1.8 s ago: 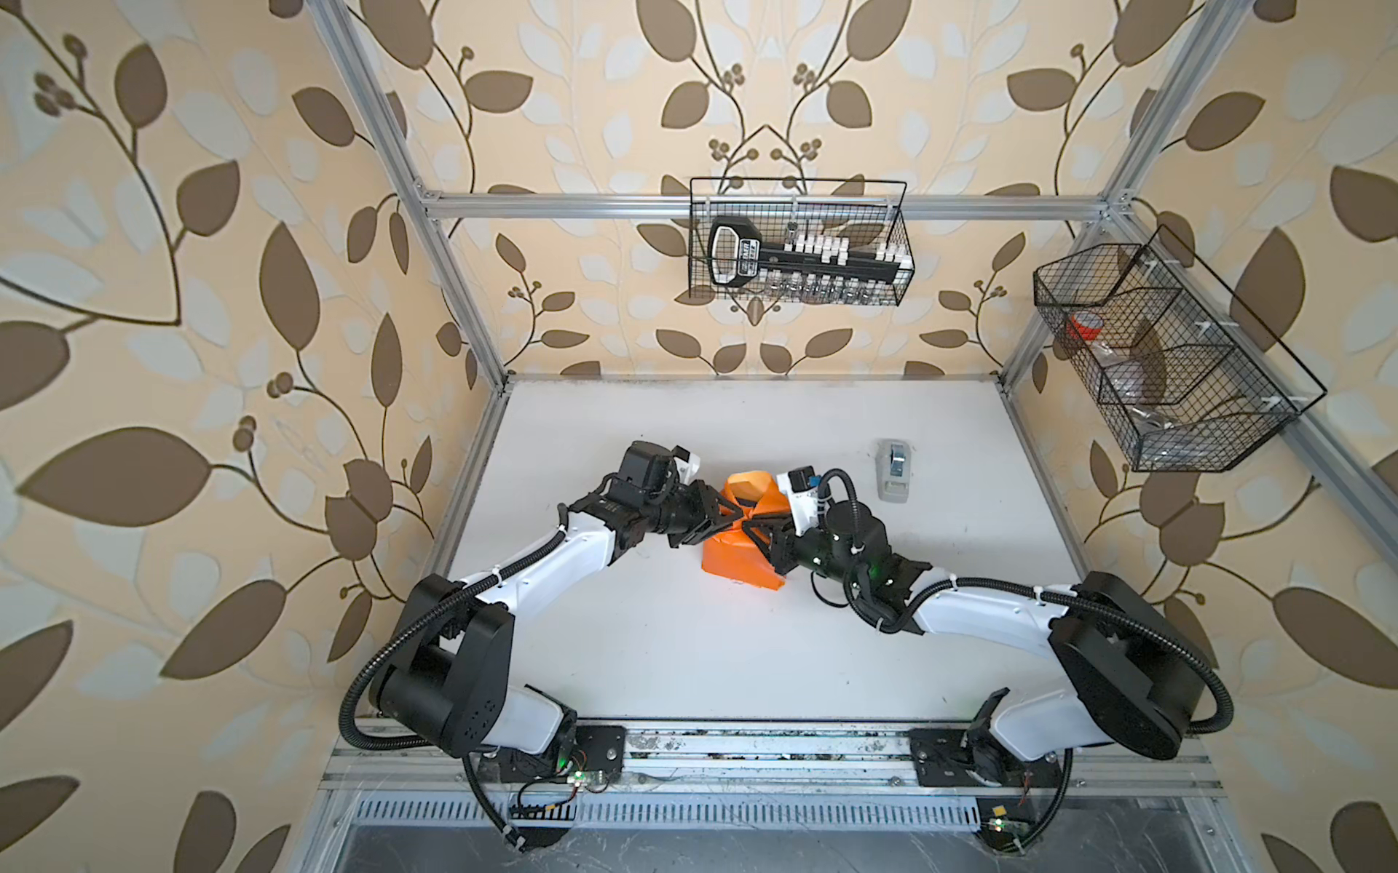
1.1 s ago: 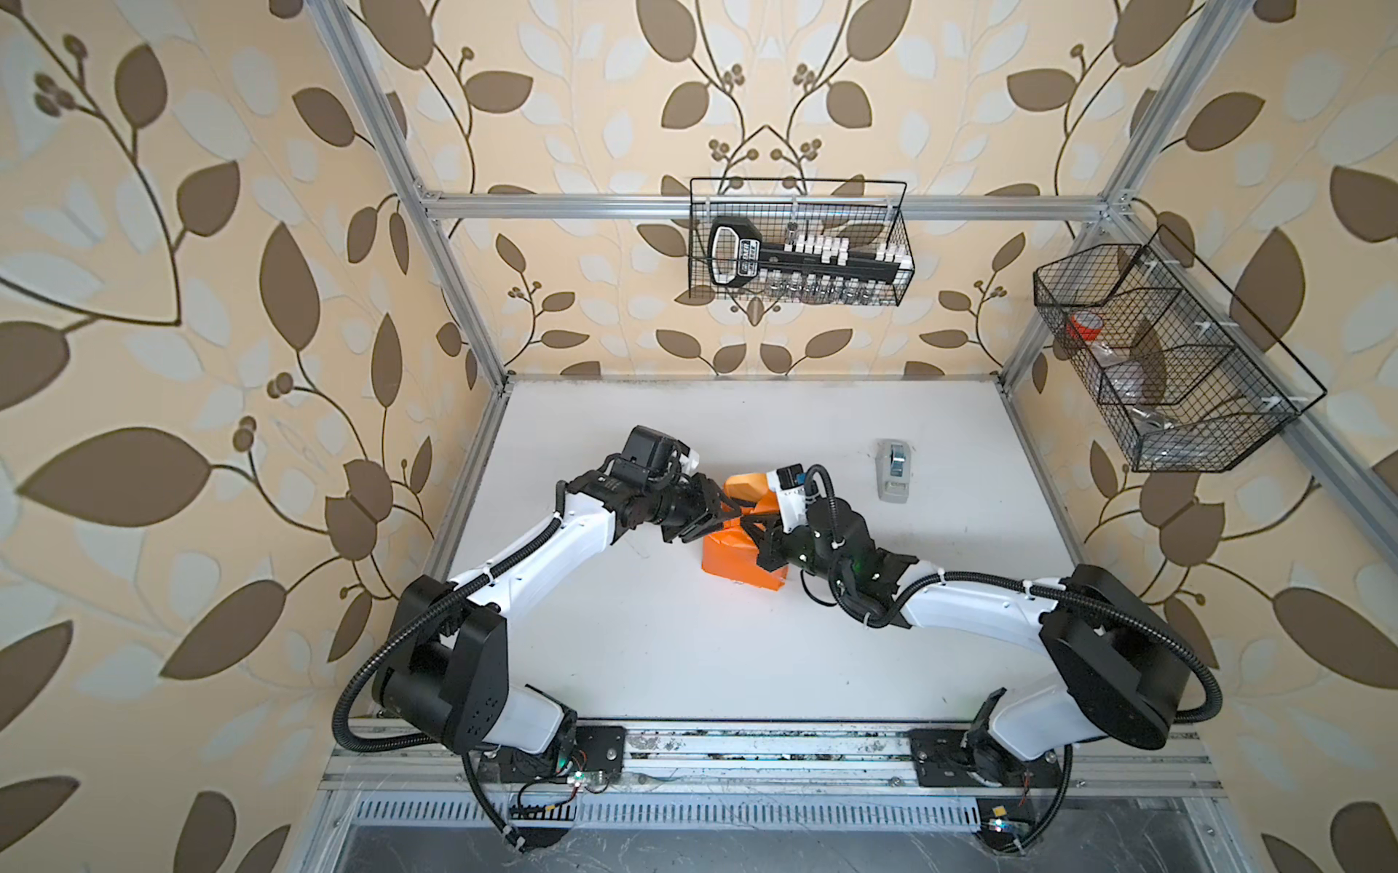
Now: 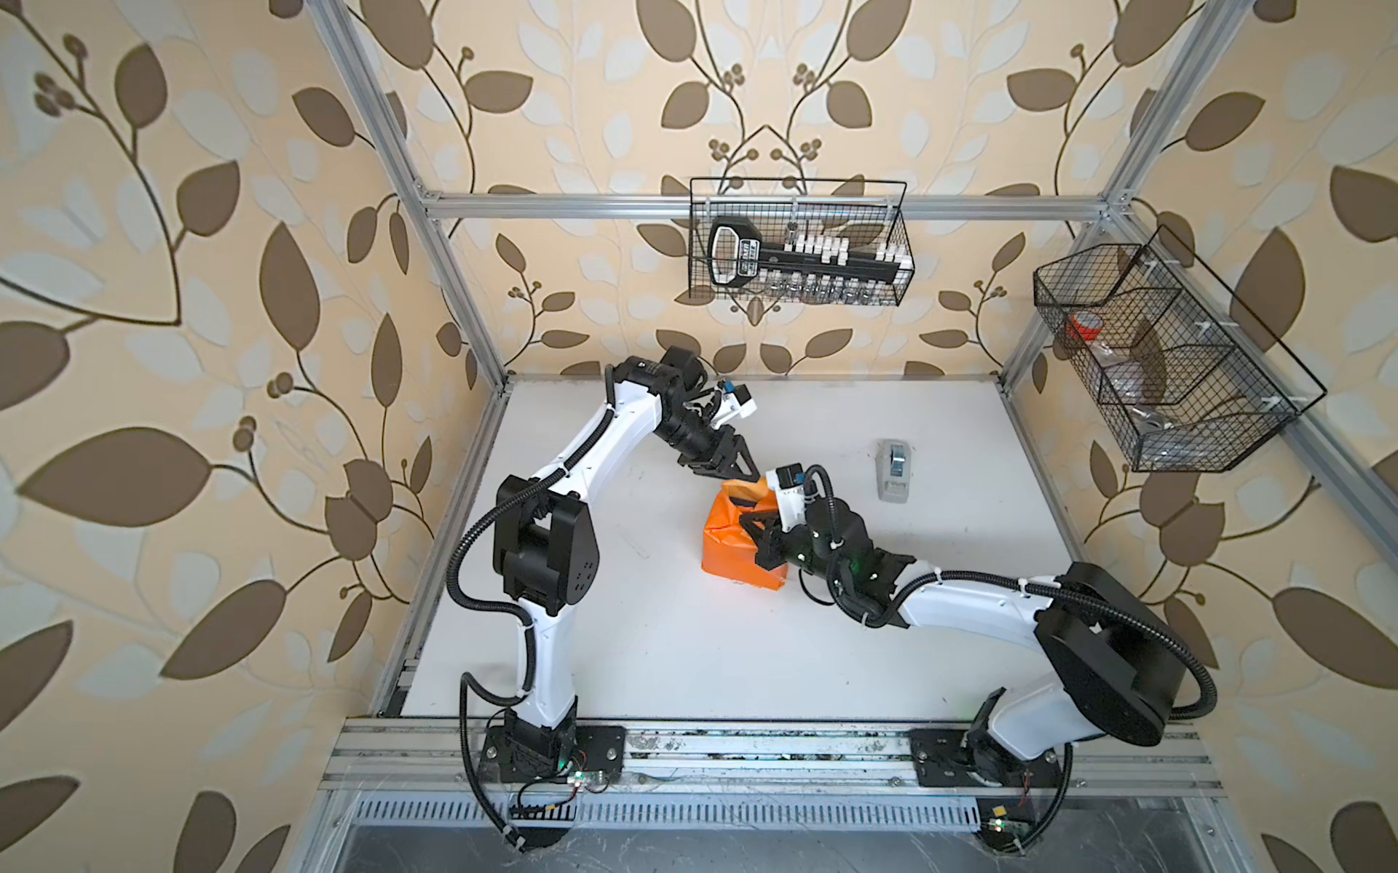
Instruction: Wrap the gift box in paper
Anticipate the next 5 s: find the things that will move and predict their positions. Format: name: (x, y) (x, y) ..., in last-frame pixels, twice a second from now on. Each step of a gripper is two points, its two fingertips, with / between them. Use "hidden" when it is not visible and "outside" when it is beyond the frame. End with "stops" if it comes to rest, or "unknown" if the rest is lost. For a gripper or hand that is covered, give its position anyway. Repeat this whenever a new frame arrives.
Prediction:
left gripper: (754, 480)/(758, 476) (745, 486)/(750, 481) (741, 489)/(746, 485) (743, 489)/(748, 485) (745, 489)/(751, 485) (752, 503)/(759, 498) (741, 486)/(749, 482) (717, 482)/(727, 475) (723, 522)/(728, 511) (740, 526)/(743, 517) (748, 528)/(750, 522)
right gripper: (738, 519)/(730, 500) (738, 519)/(730, 500) (738, 519)/(730, 500) (738, 519)/(731, 500) (738, 519)/(732, 500) (738, 519)/(732, 500) (738, 519)/(733, 500) (738, 519)/(734, 500) (740, 522)/(737, 501) (751, 523)/(751, 506) (777, 506)/(779, 497)

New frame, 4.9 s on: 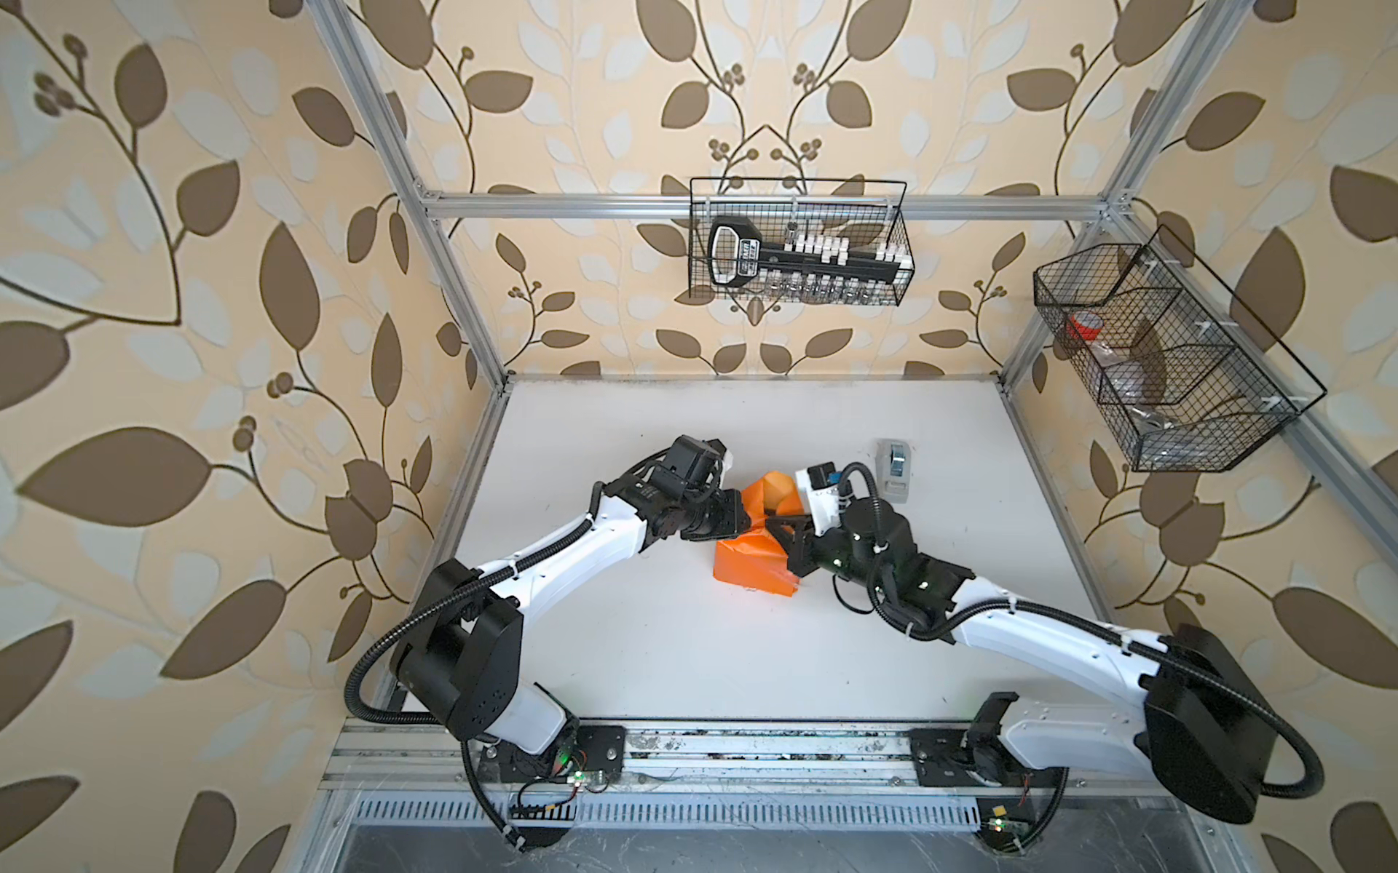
left gripper: (747, 528)/(749, 522) (749, 528)/(751, 522) (749, 528)/(751, 522) (750, 530)/(752, 524) (751, 530)/(754, 524) (754, 534)/(756, 527) (755, 539)/(757, 531) (751, 528)/(753, 522) (752, 462)/(752, 458) (778, 498)/(781, 494) (783, 519)/(788, 514)
right gripper: (765, 522)/(767, 511) (800, 475)/(801, 470) (754, 504)/(748, 492) (767, 511)/(770, 506) (793, 541)/(796, 535) (769, 539)/(771, 534) (758, 543)/(760, 539) stops

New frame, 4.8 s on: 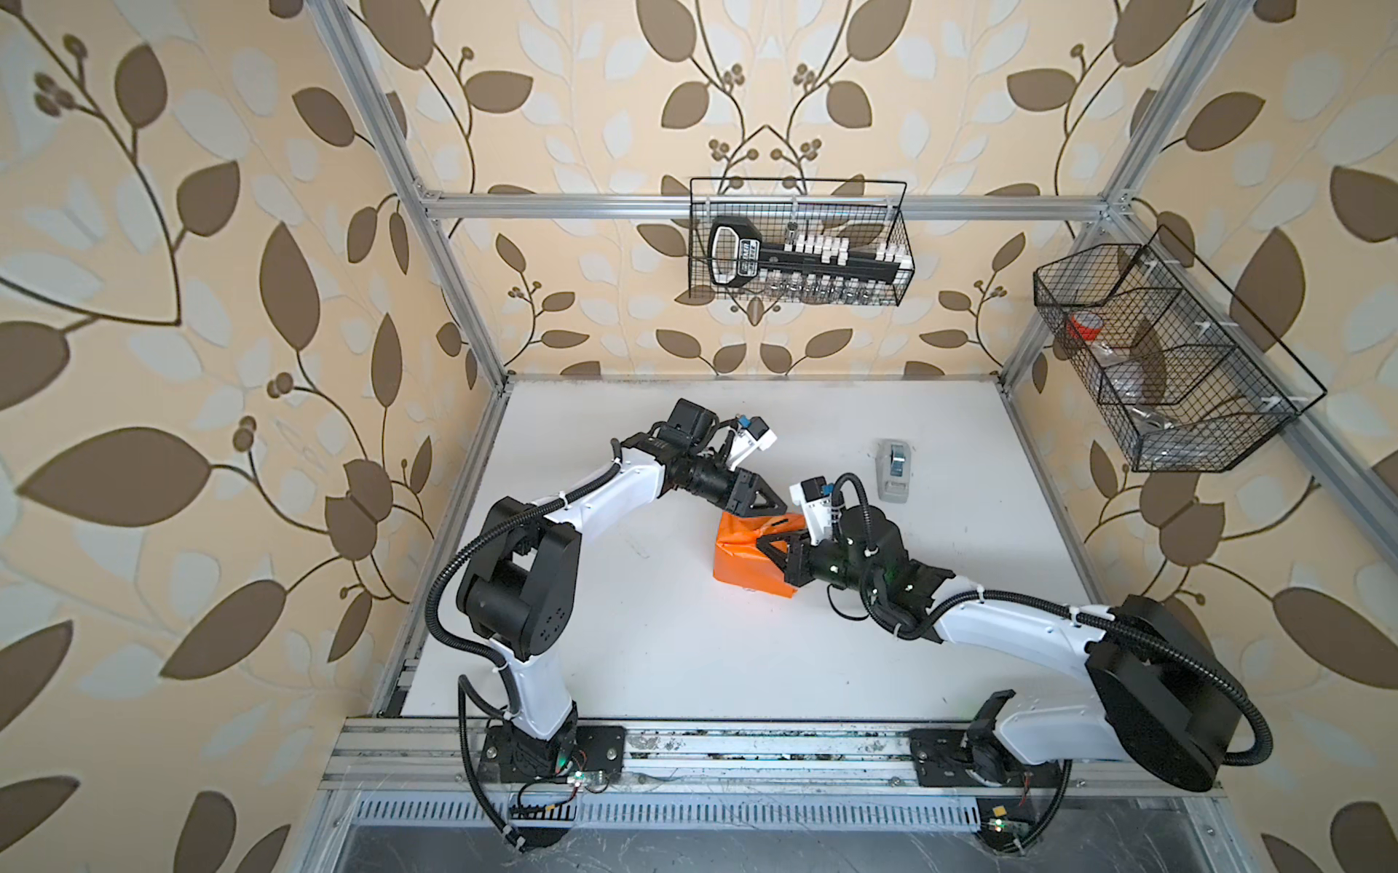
right gripper: (756, 543)/(758, 537) (760, 546)/(762, 539) (808, 500)/(810, 493) (778, 509)/(780, 504) (782, 522)/(784, 516) (784, 531)/(786, 525) (784, 535)/(786, 528) (852, 507)/(855, 501) (892, 471)/(894, 464) stops

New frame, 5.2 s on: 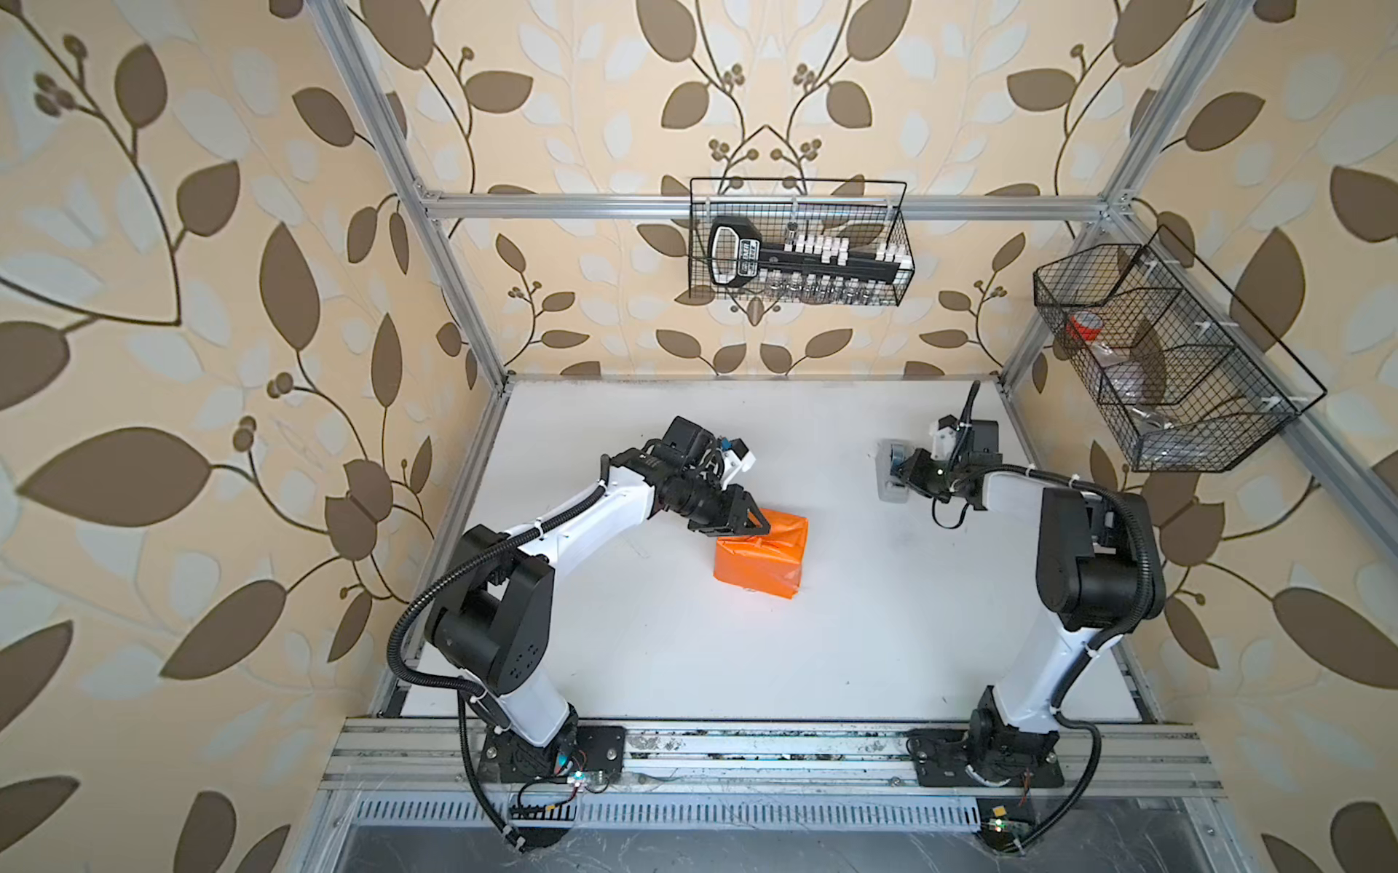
right gripper: (891, 474)/(896, 461) (889, 471)/(893, 459) (886, 470)/(889, 464) (886, 485)/(888, 480) (889, 498)/(891, 493) (885, 499)/(888, 493) (879, 494)/(882, 490) (786, 509)/(789, 504) (780, 518)/(783, 514) (775, 529)/(777, 524) (772, 539)/(774, 535)

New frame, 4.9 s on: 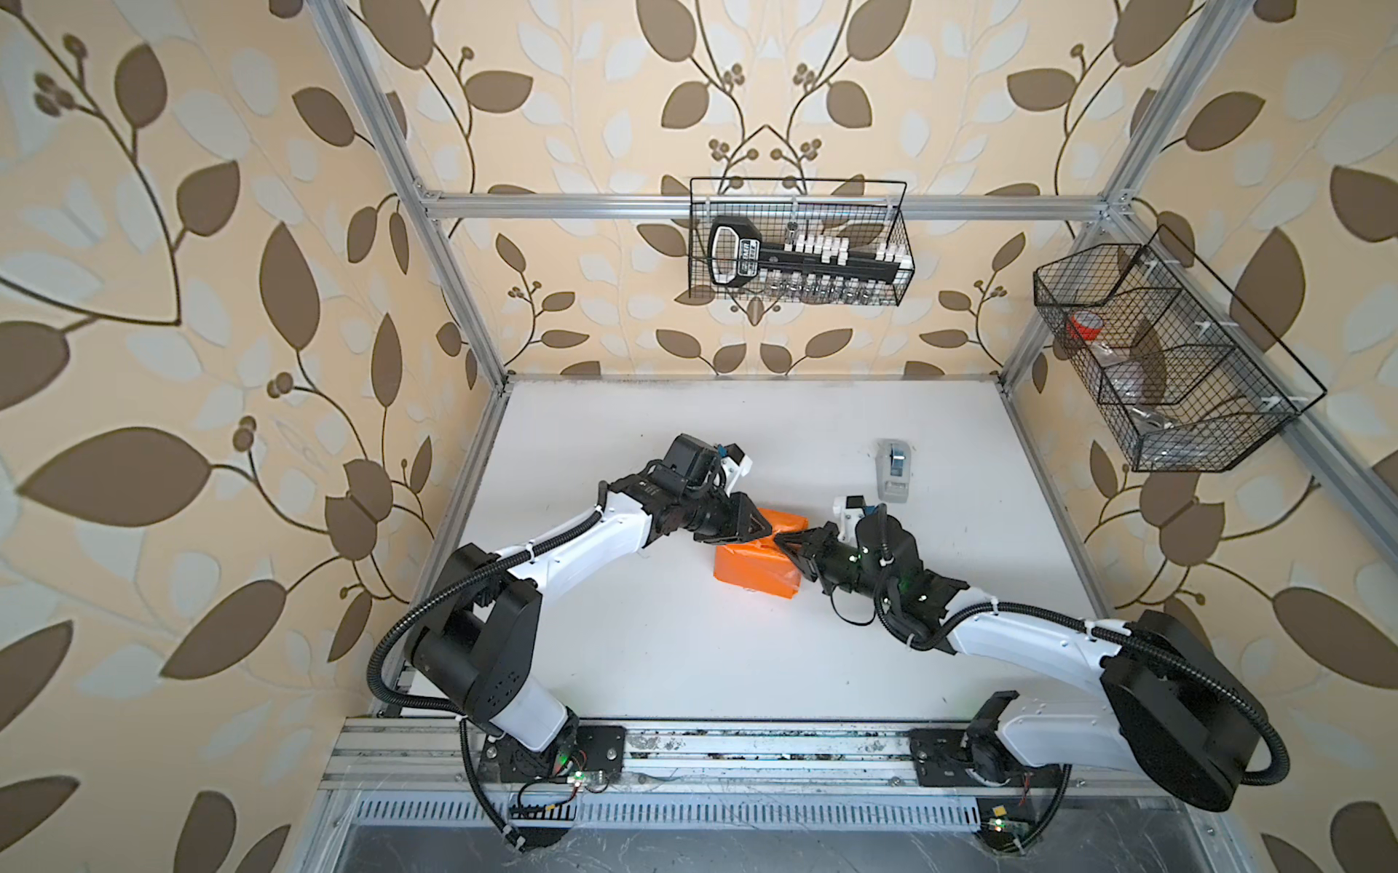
left gripper: (769, 535)/(773, 528) (760, 535)/(765, 530) (781, 527)/(785, 523) (796, 522)/(800, 518) (788, 526)/(792, 521) (783, 525)/(787, 521) (777, 524)/(781, 519) stops

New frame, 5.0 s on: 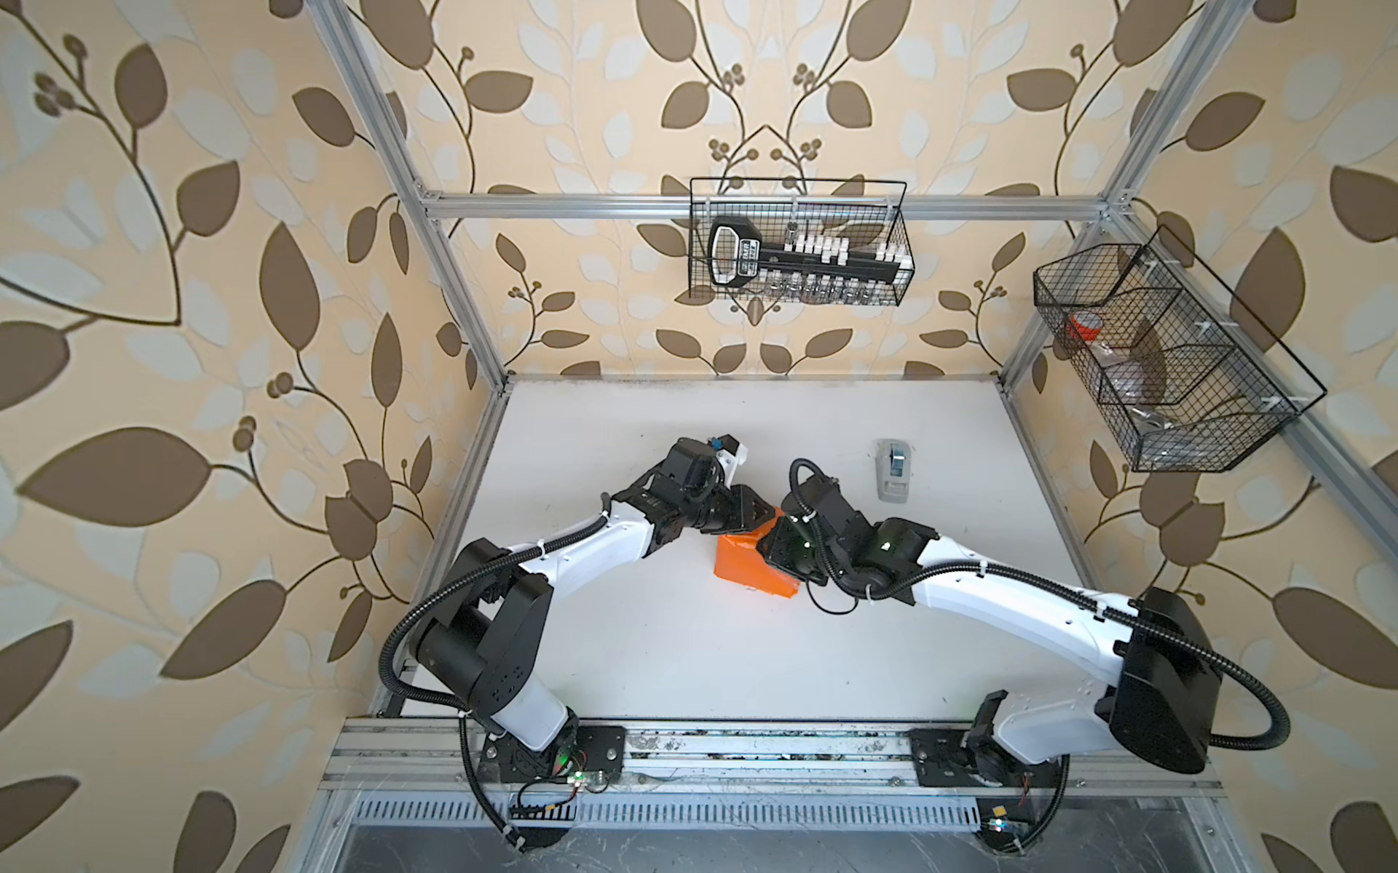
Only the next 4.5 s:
right gripper: (756, 550)/(760, 541) (784, 522)/(786, 515) (770, 538)/(772, 531) (760, 536)/(762, 529) (767, 538)/(778, 519) (773, 544)/(788, 520) (767, 550)/(780, 528) (783, 538)/(792, 522) (799, 526)/(803, 516) (808, 519)/(810, 513)

